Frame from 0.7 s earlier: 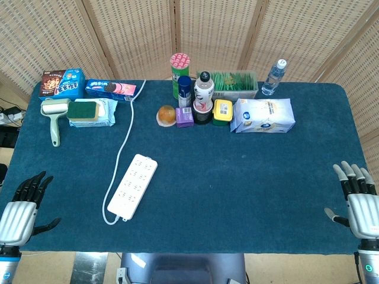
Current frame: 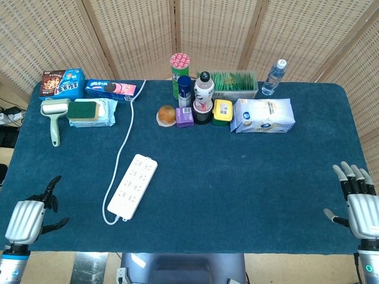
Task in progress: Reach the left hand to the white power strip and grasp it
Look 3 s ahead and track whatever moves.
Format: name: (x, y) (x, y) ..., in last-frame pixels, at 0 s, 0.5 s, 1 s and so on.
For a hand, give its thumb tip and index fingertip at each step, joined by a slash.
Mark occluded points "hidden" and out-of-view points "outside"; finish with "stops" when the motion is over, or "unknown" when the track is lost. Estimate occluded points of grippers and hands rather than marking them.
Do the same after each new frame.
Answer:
left robot hand: (68, 218)/(60, 176) (80, 214)/(87, 197) (101, 216)/(108, 205) (112, 215)/(119, 204) (116, 213)/(122, 204) stops

